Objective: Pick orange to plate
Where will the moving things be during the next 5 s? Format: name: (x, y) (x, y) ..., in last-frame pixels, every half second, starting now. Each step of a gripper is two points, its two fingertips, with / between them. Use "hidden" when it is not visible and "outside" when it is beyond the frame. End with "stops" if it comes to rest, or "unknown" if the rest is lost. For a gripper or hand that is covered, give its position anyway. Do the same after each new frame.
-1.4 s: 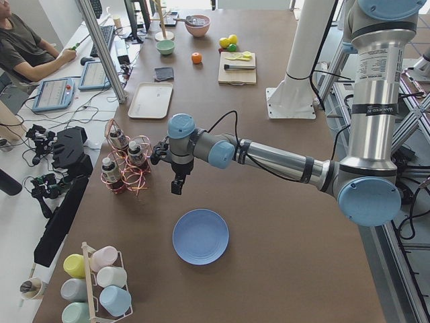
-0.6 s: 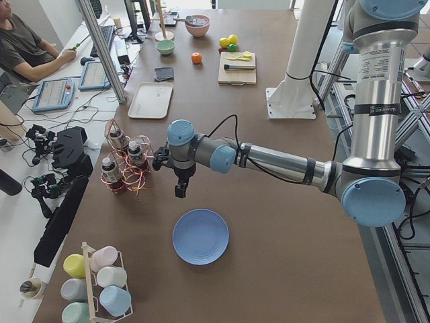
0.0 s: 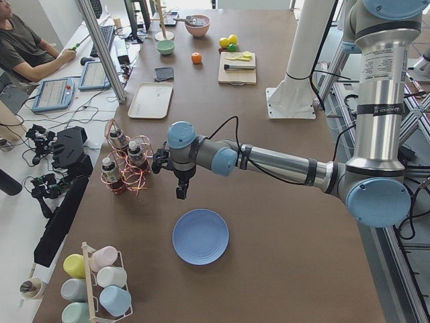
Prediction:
robot's left gripper: (183, 197)/(189, 177) (185, 199)/(191, 179) (187, 201)/(194, 181) (189, 202)/(196, 182) (190, 202)/(197, 183) (190, 211)/(197, 191) (188, 240)/(196, 219) (189, 262)/(197, 240) (189, 272)/(196, 249) (187, 272)/(193, 251) (188, 273)/(193, 255)

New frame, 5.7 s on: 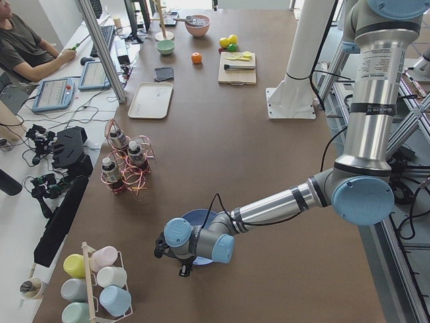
blue plate: (200, 236) (195, 226) (188, 176) (190, 140) (196, 112) (202, 106) (209, 101) (214, 96) stops
orange: (196, 58) (196, 58) (196, 58) (196, 58) (196, 58) (196, 58) (196, 58) (196, 58) (197, 61) (197, 63) (205, 75)
robot's left gripper: (190, 270)/(193, 258) (187, 254)/(187, 253) (178, 202)/(179, 201) (186, 153)/(186, 152) (200, 127)/(200, 126) (211, 118)/(211, 118) (215, 115)/(215, 114) (218, 113)/(218, 113) (218, 111)/(217, 107) (213, 113)/(210, 99) (205, 125)/(203, 110)
robot's right gripper: (215, 12)/(213, 8) (213, 12)/(211, 7) (205, 13)/(204, 9) (198, 28)/(197, 23) (192, 43)/(191, 37) (191, 52)/(189, 46) (194, 57)/(192, 50) (197, 59)/(195, 52) (196, 61)/(194, 55) (195, 65)/(195, 60) (206, 83)/(207, 78)

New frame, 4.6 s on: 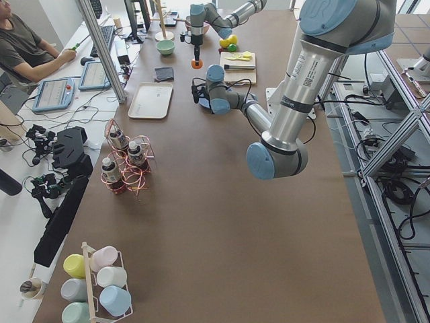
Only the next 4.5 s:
orange: (197, 63) (206, 76) (216, 90) (218, 94) stops
robot's left gripper: (211, 114)/(208, 100) (204, 128)/(202, 112) (202, 133)/(200, 117) (202, 133)/(200, 117) (200, 133)/(198, 117) (186, 145)/(188, 129) (180, 184)/(186, 165) (183, 209)/(190, 188) (187, 216)/(194, 195) (189, 218)/(196, 196)
robot's right gripper: (196, 67)/(196, 62) (208, 86)/(210, 81) (217, 96)/(218, 90) (218, 98)/(218, 91) (212, 88)/(213, 81) (201, 46)/(201, 41) (208, 18)/(205, 14) (214, 10)/(211, 5) stops

